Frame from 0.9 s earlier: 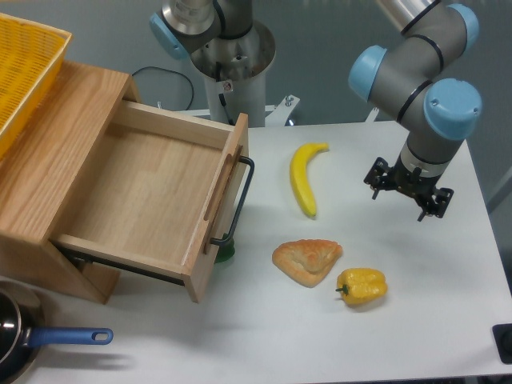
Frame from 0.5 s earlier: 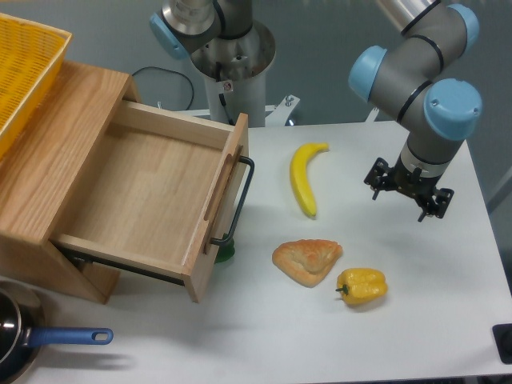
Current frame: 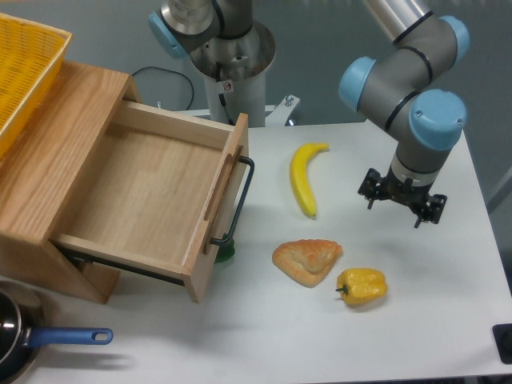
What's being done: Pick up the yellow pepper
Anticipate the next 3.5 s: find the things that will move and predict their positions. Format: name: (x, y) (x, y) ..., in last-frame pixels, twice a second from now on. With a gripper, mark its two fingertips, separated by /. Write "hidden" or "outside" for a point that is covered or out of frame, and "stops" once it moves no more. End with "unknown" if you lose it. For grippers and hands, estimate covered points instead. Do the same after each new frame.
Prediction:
yellow bell pepper: (362, 286) (362, 286) (362, 286) (362, 286) (361, 286) (367, 281) (384, 256) (399, 221)
gripper: (415, 221)/(372, 205) (404, 262)/(362, 243) (403, 283)/(373, 250) (389, 293)/(364, 258) (373, 305)/(353, 272) (367, 291)/(362, 283) (396, 256)/(389, 249) (411, 217)/(402, 210)

